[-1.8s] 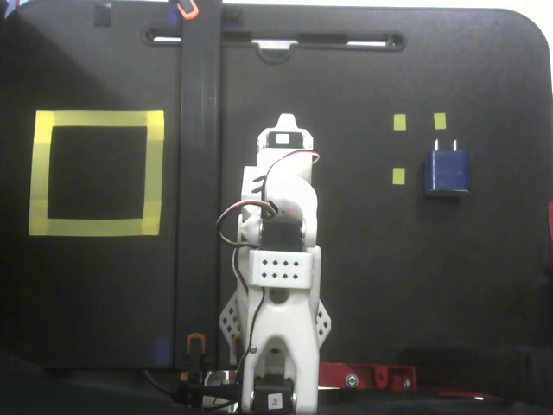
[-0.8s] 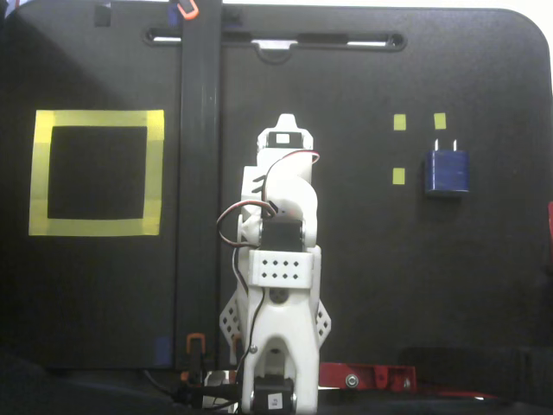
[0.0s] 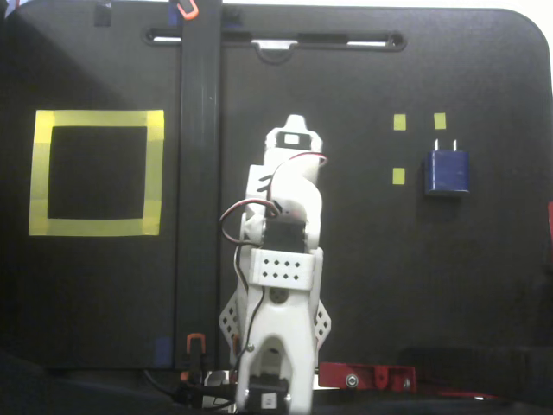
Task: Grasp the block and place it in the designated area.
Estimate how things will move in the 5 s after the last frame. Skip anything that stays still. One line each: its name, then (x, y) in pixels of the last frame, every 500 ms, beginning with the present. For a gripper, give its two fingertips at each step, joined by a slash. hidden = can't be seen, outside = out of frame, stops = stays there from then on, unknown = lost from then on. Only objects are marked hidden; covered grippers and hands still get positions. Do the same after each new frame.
white robot gripper: (296, 117)/(296, 121) (353, 142)/(351, 146) (410, 168)/(407, 171) (417, 160)/(414, 164) (428, 154)/(427, 158) (444, 148)/(445, 152) (459, 142)/(463, 146) (454, 146)/(461, 150) (448, 147)/(457, 150) (444, 149)/(456, 151) (441, 153)/(461, 155)

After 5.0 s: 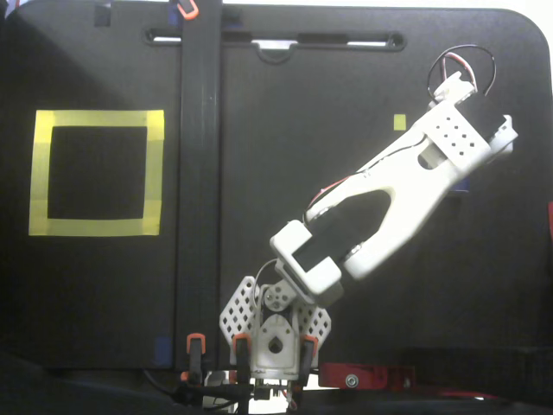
white robot gripper: (441, 153)/(461, 155) (424, 154)/(466, 156) (416, 166)/(468, 167) (415, 171)/(470, 172) (416, 173)/(470, 174) (422, 174)/(469, 174) (426, 173)/(469, 174) (430, 163)/(472, 164) (434, 150)/(476, 152) (427, 138)/(470, 143) (402, 111)/(444, 121)

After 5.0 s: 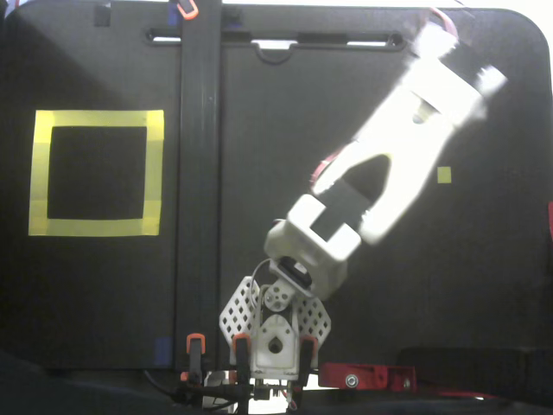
blue plug charger: hidden hidden hidden (105, 143) (107, 150) (111, 159) stops
white robot gripper: (402, 111)/(444, 121) (317, 71)/(362, 80) (190, 90)/(235, 88) (100, 133)/(145, 135) (86, 148)/(129, 152) (91, 156)/(134, 161) (90, 160)/(135, 165) (79, 166)/(135, 165) (71, 170)/(135, 164) (67, 165)/(132, 158) (56, 145)/(129, 141)

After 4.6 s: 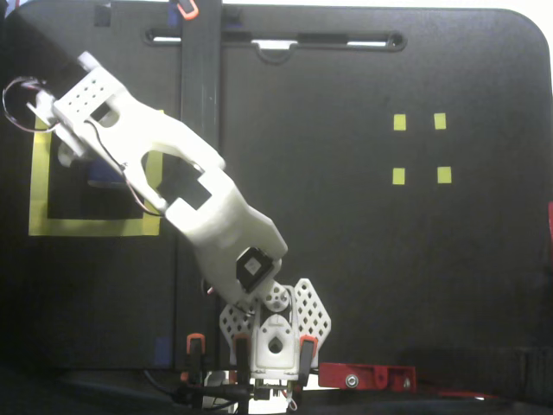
white robot gripper: (66, 163)/(131, 156) (54, 141)/(128, 137) (59, 143)/(129, 138) (79, 135)/(128, 133) (99, 127)/(127, 128) (124, 112)/(136, 112) (173, 86)/(180, 85) (221, 57)/(226, 57) (258, 27)/(260, 31) (287, 8)/(287, 14) (283, 42)/(283, 47)

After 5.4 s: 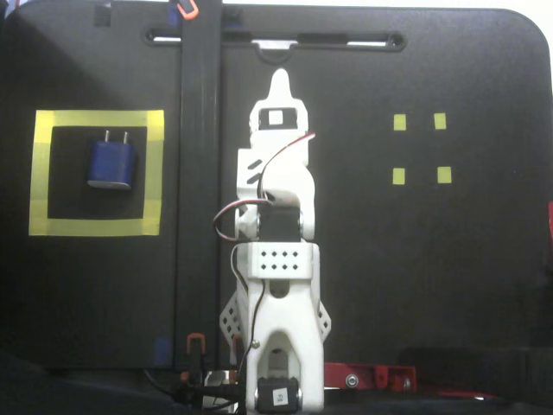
white robot gripper: (280, 70)/(280, 74) (281, 88)/(281, 92) (282, 105)/(282, 110) (283, 116)/(283, 120) stops

